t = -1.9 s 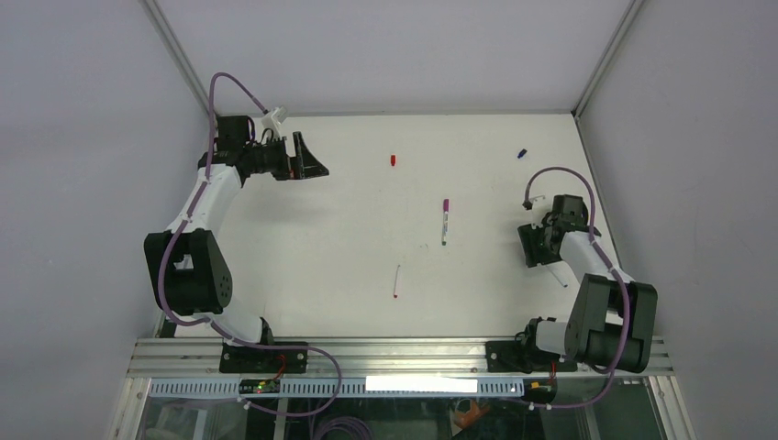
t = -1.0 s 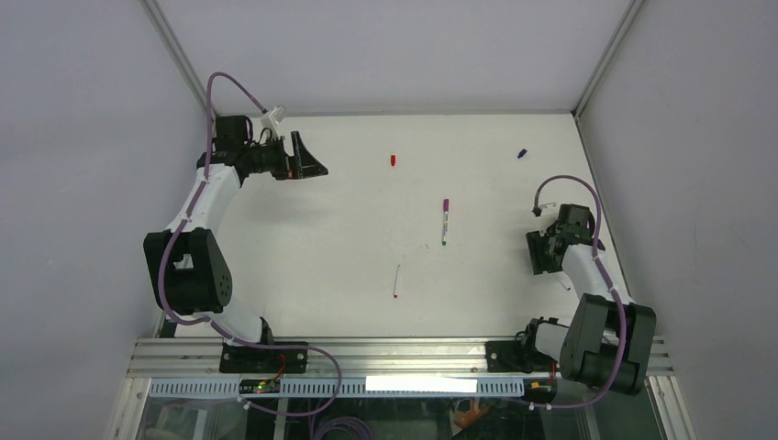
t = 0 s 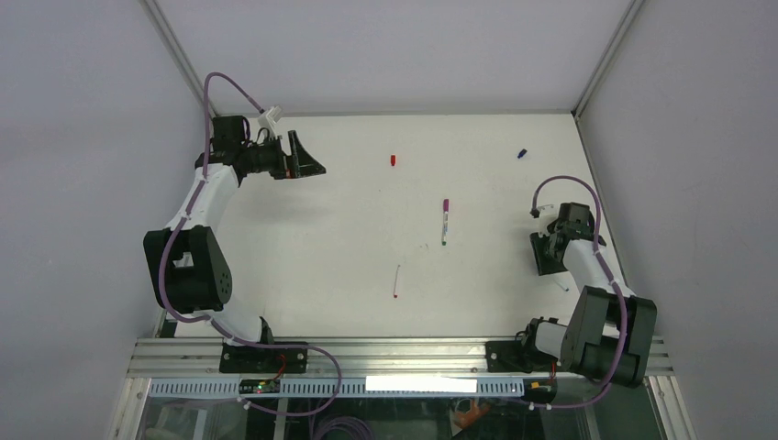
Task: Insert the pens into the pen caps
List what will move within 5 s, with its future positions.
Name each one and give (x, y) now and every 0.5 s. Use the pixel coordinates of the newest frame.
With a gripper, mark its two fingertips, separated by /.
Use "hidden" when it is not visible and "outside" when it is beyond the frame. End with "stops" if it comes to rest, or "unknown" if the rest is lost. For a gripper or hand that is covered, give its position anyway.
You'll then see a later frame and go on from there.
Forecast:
white pen with blue tip: (556, 280) (550, 282) (548, 283) (546, 283) (524, 256) (488, 211) (468, 190) (444, 173) (409, 163) (399, 156) (395, 154)
robot's left gripper: (309, 171)/(325, 169) (309, 171)/(325, 169) (309, 171)/(326, 169) (309, 170)/(326, 169) (310, 169)/(326, 167) (313, 171)/(328, 170) (323, 169)/(337, 169) (345, 171)/(362, 177) (381, 162)/(398, 171) (391, 163)/(408, 170) (396, 165)/(406, 170)
robot's right gripper: (541, 271)/(550, 269) (540, 271)/(550, 269) (541, 271)/(547, 270) (543, 272)/(543, 272) (538, 257)/(538, 257) (486, 200)/(486, 200) (467, 175)/(467, 175) (446, 160)/(446, 160) (409, 150)/(409, 150) (402, 139)/(402, 139) (399, 140)/(399, 140)

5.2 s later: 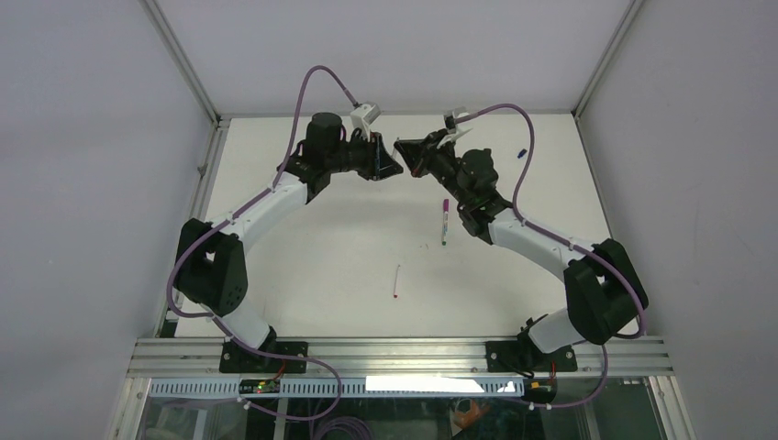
white pen with blue tip: (394, 154) (391, 156) (388, 162) (388, 162) (385, 164) (385, 165) (385, 165) (385, 165) (383, 167) (379, 168) (378, 172)
robot's left gripper: (399, 167)/(403, 169) (402, 172)/(403, 172) (395, 177)/(396, 178) (394, 178)/(396, 179) (393, 180)/(395, 181) (392, 181)/(393, 182) (391, 181)/(393, 182) (390, 180)/(392, 181) (387, 189)/(389, 189) (383, 187)/(384, 188) (381, 190)/(382, 191)
robot's right gripper: (398, 142)/(398, 142) (395, 142)/(395, 142) (393, 148)/(393, 148) (393, 148)/(393, 148) (391, 150)/(391, 150) (391, 151)/(391, 151) (393, 152)/(393, 152) (389, 150)/(411, 145) (481, 95)/(514, 111) (519, 158)/(542, 168) (528, 124)/(546, 133)

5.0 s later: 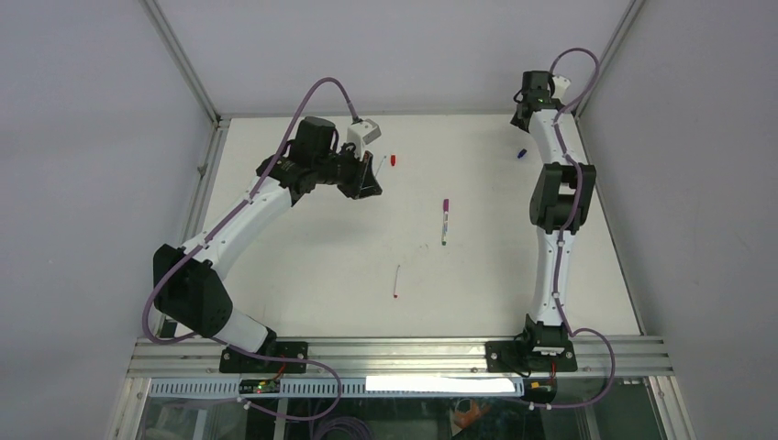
blue pen cap: (521, 153) (521, 153) (521, 153) (521, 153) (521, 154) (518, 156) (516, 158) (489, 176) (425, 183) (408, 166) (405, 157)
robot's left gripper: (380, 190)/(382, 191) (381, 194)/(382, 195) (380, 198)/(382, 199) (380, 199)/(381, 200) (380, 200)/(381, 201) (379, 200)/(381, 202) (379, 201)/(380, 202) (383, 201)/(384, 202) (391, 193)/(392, 194) (396, 195)/(397, 196) (399, 194)/(400, 195)
robot's right gripper: (528, 126)/(545, 135) (525, 137)/(541, 144) (524, 141)/(539, 147) (522, 146)/(535, 151) (522, 146)/(532, 151) (523, 150)/(529, 153) (525, 153)/(527, 154) (495, 174)/(497, 175) (421, 168)/(423, 168) (407, 155)/(409, 155) (407, 138)/(410, 138)

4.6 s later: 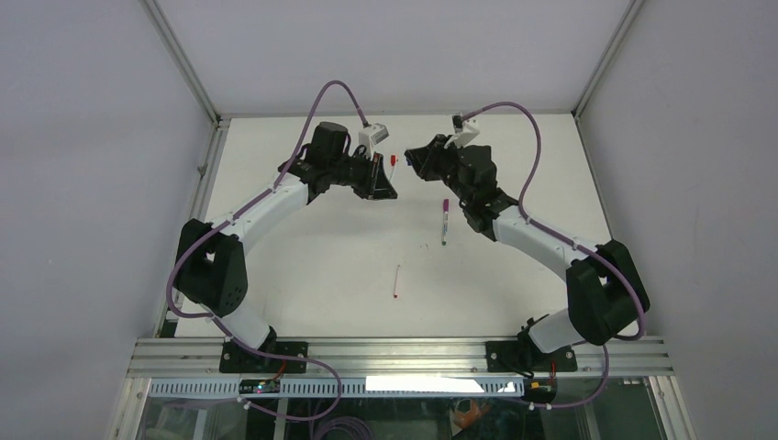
blue pen cap: (408, 160) (404, 156) (399, 152) stops
robot's right gripper: (409, 151)/(411, 151) (406, 136)/(408, 136) (399, 138)/(401, 138) (398, 141)/(400, 141) stops

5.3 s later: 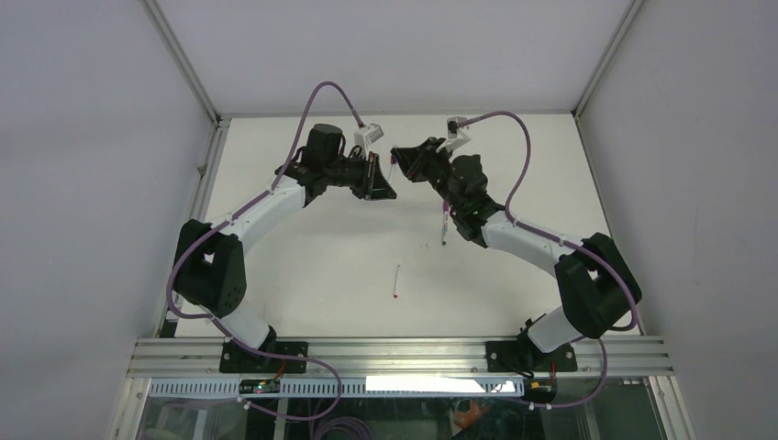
white pen with blue tip: (388, 177) (388, 179) (388, 180) (384, 184) (380, 187) (375, 186) (368, 185) (363, 186) (359, 191) (361, 191) (366, 185)
blue pen cap: (394, 159) (395, 160) (396, 160) (392, 166) (388, 169) (382, 169) (375, 171) (370, 173) (368, 178) (369, 178) (373, 173)
robot's left gripper: (394, 194)/(396, 194) (395, 193)/(396, 193) (393, 195)/(394, 196) (387, 200)/(388, 201) (382, 205)/(384, 205) (377, 202)/(379, 203) (367, 202)/(368, 203) (359, 200)/(361, 201) (356, 208)/(358, 210) stops
robot's right gripper: (395, 149)/(397, 149) (398, 151)/(400, 151) (397, 154)/(399, 155) (394, 161)/(396, 161) (390, 166)/(392, 166) (383, 164)/(385, 164) (376, 168)/(378, 168) (368, 169)/(371, 168) (368, 177)/(371, 177) stops

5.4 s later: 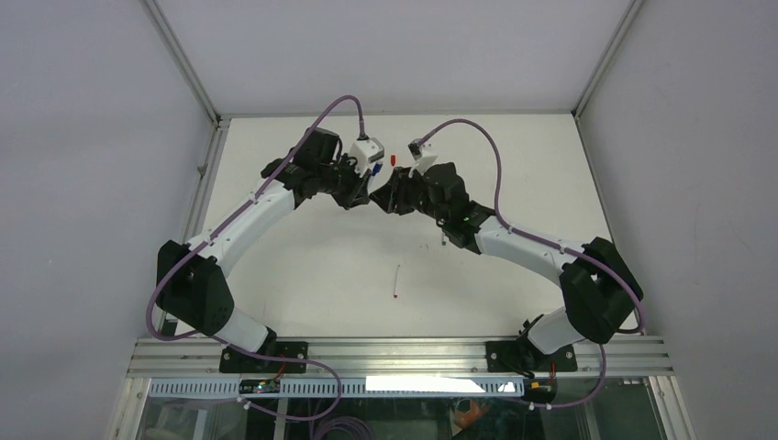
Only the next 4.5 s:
white pen with blue tip: (370, 181) (371, 182) (372, 182) (372, 182) (372, 182) (372, 182) (369, 178) (365, 175) (360, 172) (357, 171)
blue pen cap: (377, 169) (378, 170) (379, 170) (378, 170) (378, 170) (378, 170) (375, 166) (371, 163) (366, 160) (363, 158)
robot's left gripper: (368, 199)/(369, 201) (369, 199)/(370, 200) (371, 200)/(372, 202) (371, 200)/(373, 202) (371, 200)/(373, 202) (371, 201)/(373, 202) (368, 197)/(370, 198) (363, 193)/(365, 194) (357, 189)/(359, 191) (353, 188)/(355, 189)
robot's right gripper: (371, 194)/(380, 192) (375, 199)/(392, 196) (384, 173)/(399, 171) (379, 159)/(391, 157) (375, 160)/(381, 159) (377, 159)/(378, 159) (374, 159)/(375, 159) (369, 156)/(370, 156) (362, 153)/(363, 153) (356, 152)/(357, 152)

